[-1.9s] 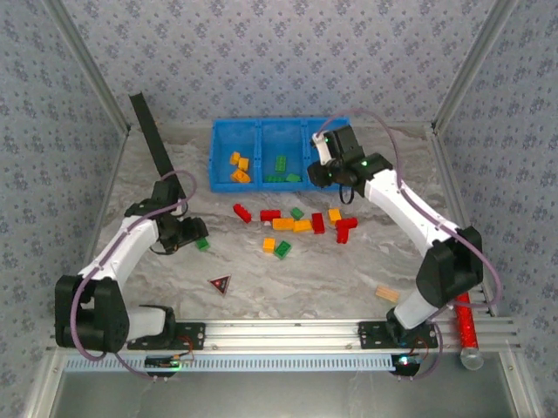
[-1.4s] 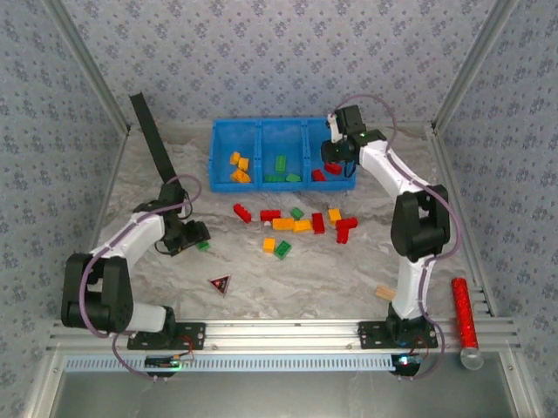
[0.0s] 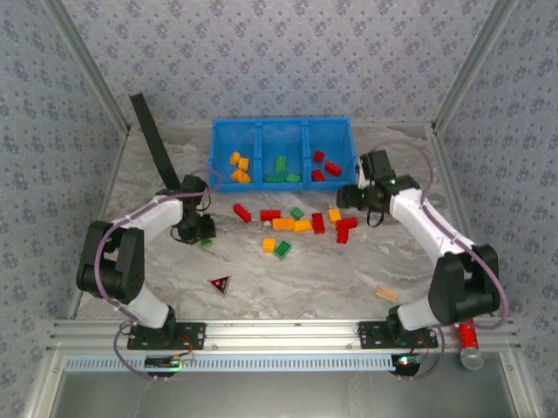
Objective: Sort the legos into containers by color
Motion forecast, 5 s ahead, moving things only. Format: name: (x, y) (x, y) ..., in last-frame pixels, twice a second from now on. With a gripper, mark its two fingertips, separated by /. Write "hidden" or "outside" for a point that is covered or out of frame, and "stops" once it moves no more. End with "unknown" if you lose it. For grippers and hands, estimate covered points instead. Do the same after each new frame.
long green brick: (204, 238) hidden hidden (283, 174) stops
red brick: (343, 235) (343, 235) (343, 235) hidden hidden hidden hidden hidden hidden (329, 161) (329, 161)
robot's left gripper: (203, 240)/(210, 238) (252, 181)/(259, 180) (283, 169)/(290, 169) (283, 174)/(291, 174) (281, 169)/(295, 170) (252, 175)/(270, 178) (237, 229)/(255, 234) (250, 238)/(267, 243) (259, 239)/(276, 244) (260, 237)/(276, 241) (257, 244)/(267, 247)
robot's right gripper: (342, 200)/(363, 202) (339, 230)/(362, 234) (336, 232)/(357, 235) (334, 236)/(352, 238) (337, 239)/(347, 240) (334, 227)/(343, 227) (332, 162)/(342, 163) (325, 161)/(336, 162) (324, 164)/(339, 164) (318, 200)/(338, 199) (307, 230)/(331, 232)

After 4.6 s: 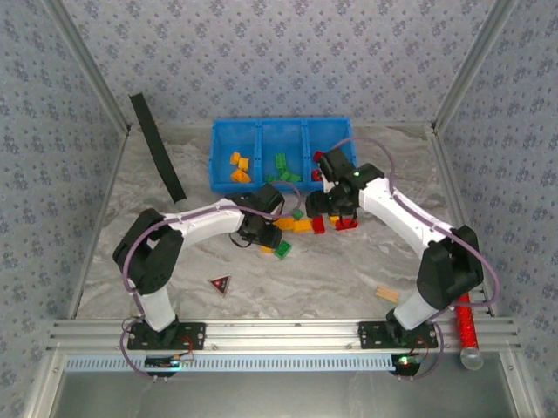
small orange brick: (267, 246) (260, 247) hidden hidden (232, 172) (229, 175) stops
long green brick: (282, 249) (282, 249) (282, 249) (281, 249) (279, 249) (279, 249) (282, 247) (285, 246) (285, 246) (286, 246) (297, 231)
robot's left gripper: (258, 238)/(274, 242) (256, 245)/(265, 247) (243, 184)/(252, 184) (229, 166)/(237, 165) (227, 167)/(241, 166) (224, 170)/(240, 169) (201, 203)/(220, 203) (199, 228)/(218, 226) (200, 227)/(220, 226) stops
robot's right gripper: (313, 211)/(335, 210) (303, 238)/(327, 240) (283, 239)/(308, 247) (267, 238)/(292, 246) (270, 244)/(293, 252) (275, 247)/(285, 250) (296, 229)/(304, 229) (287, 195)/(300, 194) (282, 238)/(305, 239) (279, 243)/(295, 244) (292, 241)/(300, 241)

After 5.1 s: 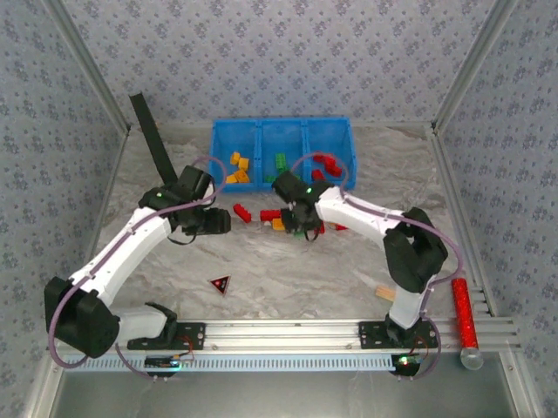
long green brick: (299, 228) hidden (284, 164) hidden (293, 159) stops
robot's left gripper: (206, 228)/(225, 226) (227, 239)/(245, 230) (268, 220)/(286, 212) (286, 211)/(305, 205) (288, 215)/(305, 210) (291, 216)/(304, 213) (296, 217)/(303, 216) (291, 192)/(297, 191) (270, 155)/(276, 154) (272, 170)/(278, 170) (274, 171)/(280, 170)
robot's right gripper: (293, 227)/(301, 226) (273, 153)/(280, 150) (279, 155)/(289, 149) (275, 154)/(289, 145) (304, 134)/(321, 128) (337, 174)/(358, 173) (337, 211)/(356, 212) (315, 230)/(333, 229) (305, 225)/(323, 223) (309, 222)/(321, 221) (311, 221)/(329, 223)

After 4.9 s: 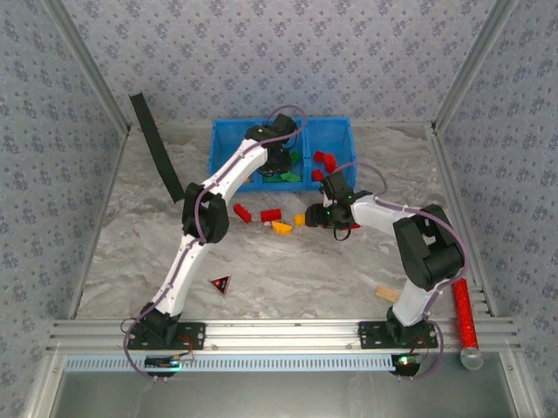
long red brick: hidden (322, 217) (321, 214) (324, 210) hidden hidden (340, 165) stops
robot's left gripper: (274, 171)/(280, 170) (274, 171)/(280, 171) (271, 172)/(285, 171) (272, 164)/(287, 163) (260, 189)/(278, 189) (259, 231)/(277, 226) (266, 232)/(283, 223) (269, 234)/(285, 224) (272, 233)/(287, 224) (274, 234)/(283, 228) (271, 236)/(276, 234)
robot's right gripper: (310, 220)/(327, 222) (312, 214)/(328, 218) (316, 213)/(323, 215) (320, 208)/(325, 209) (335, 151)/(341, 152) (336, 148)/(341, 149) (330, 152)/(342, 153) (337, 157)/(350, 158) (351, 176)/(366, 177) (355, 186)/(371, 188) (356, 210)/(378, 220)

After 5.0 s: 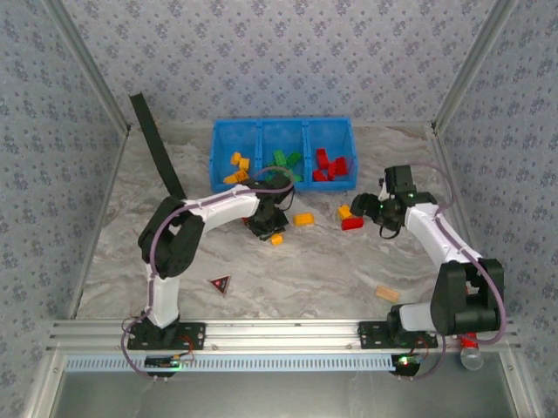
long orange brick: (275, 234) (270, 184) (257, 168) (247, 156) hidden hidden (236, 160) stops
long red brick: (352, 224) (352, 224) (352, 224) (352, 224) hidden hidden hidden hidden (331, 164) stops
robot's left gripper: (271, 236)/(276, 234) (266, 183)/(272, 181) (248, 150)/(254, 149) (242, 158)/(247, 157) (235, 165)/(246, 162) (236, 169)/(250, 166) (281, 192)/(298, 195) (306, 214)/(325, 217) (325, 214)/(345, 214) (331, 216)/(350, 213) (335, 215)/(354, 210)
robot's right gripper: (356, 210)/(378, 219) (342, 222)/(371, 226) (341, 226)/(369, 224) (342, 227)/(363, 224) (344, 228)/(361, 226) (349, 216)/(367, 214) (343, 160)/(361, 159) (326, 154)/(342, 152) (321, 157)/(340, 153) (320, 145)/(341, 140) (324, 143)/(346, 138)

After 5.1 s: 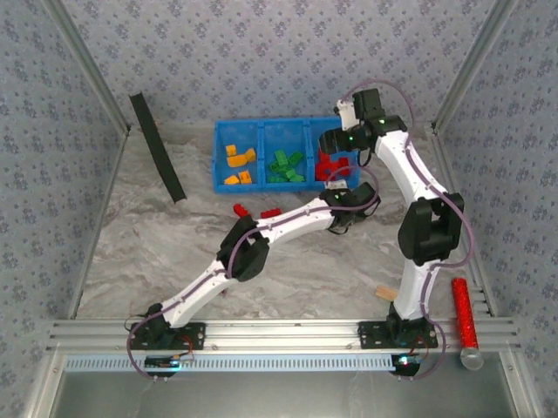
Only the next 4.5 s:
long red brick: (270, 215) (270, 215) (270, 215) (270, 215) (270, 215) (270, 215) (273, 214) (285, 208) (298, 202) (323, 183)
robot's left gripper: (334, 217)/(353, 212) (331, 218)/(341, 215) (318, 224)/(327, 222) (267, 175)/(276, 172) (236, 164)/(244, 160) (239, 163)/(249, 159) (235, 161)/(248, 154) (220, 151)/(235, 144) (205, 174)/(222, 170) (248, 199)/(266, 211)
robot's right gripper: (325, 145)/(348, 140) (338, 147)/(362, 144) (354, 166)/(380, 167) (323, 196)/(347, 186) (282, 239)/(285, 208) (271, 234)/(268, 207) (269, 232)/(266, 210) (274, 231)/(273, 220) (284, 229)/(284, 222) (332, 176)/(337, 171)

